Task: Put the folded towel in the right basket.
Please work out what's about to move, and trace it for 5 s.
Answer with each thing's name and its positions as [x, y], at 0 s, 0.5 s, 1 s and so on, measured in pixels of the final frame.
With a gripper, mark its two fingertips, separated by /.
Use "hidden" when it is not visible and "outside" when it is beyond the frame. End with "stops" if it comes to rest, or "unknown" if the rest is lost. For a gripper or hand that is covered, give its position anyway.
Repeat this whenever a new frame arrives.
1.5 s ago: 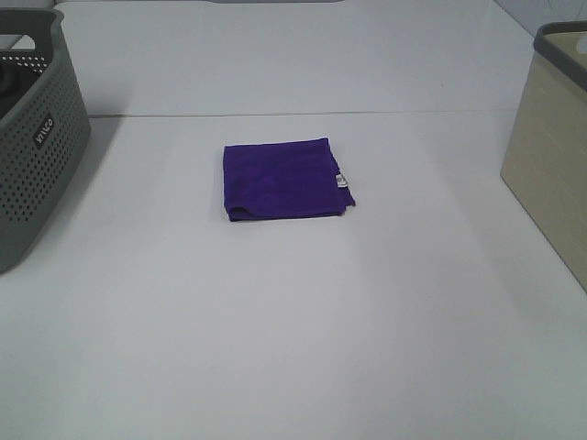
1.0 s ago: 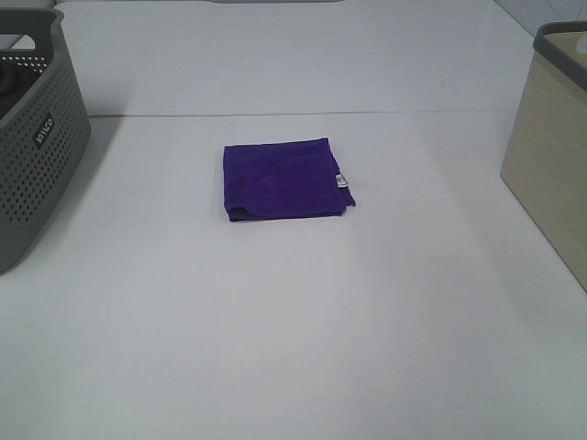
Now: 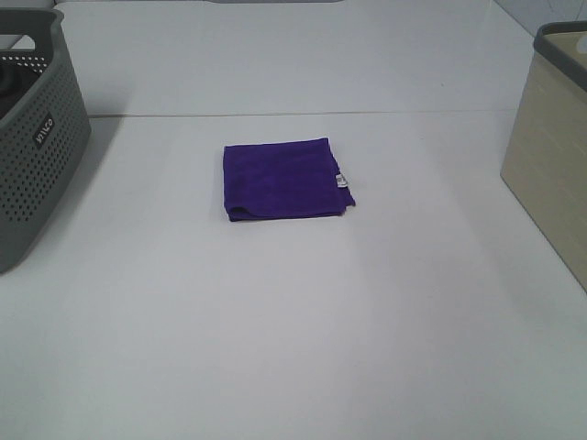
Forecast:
black robot gripper: outside outside outside outside outside outside [561, 58]/[585, 75] [403, 96]/[476, 112] [334, 136]/[391, 150] [326, 158]/[377, 174] [309, 158]/[359, 173]

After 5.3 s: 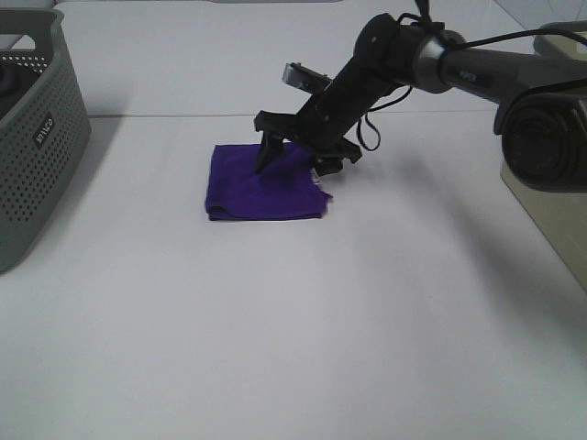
folded purple towel: [265, 182] [233, 184] [294, 120] [399, 65] [579, 40] hidden hidden hidden hidden hidden hidden
black robot gripper: [257, 171]/[315, 175] [260, 186]/[272, 184] [308, 94]/[317, 93] [342, 28]/[351, 27] outside outside outside outside outside outside outside

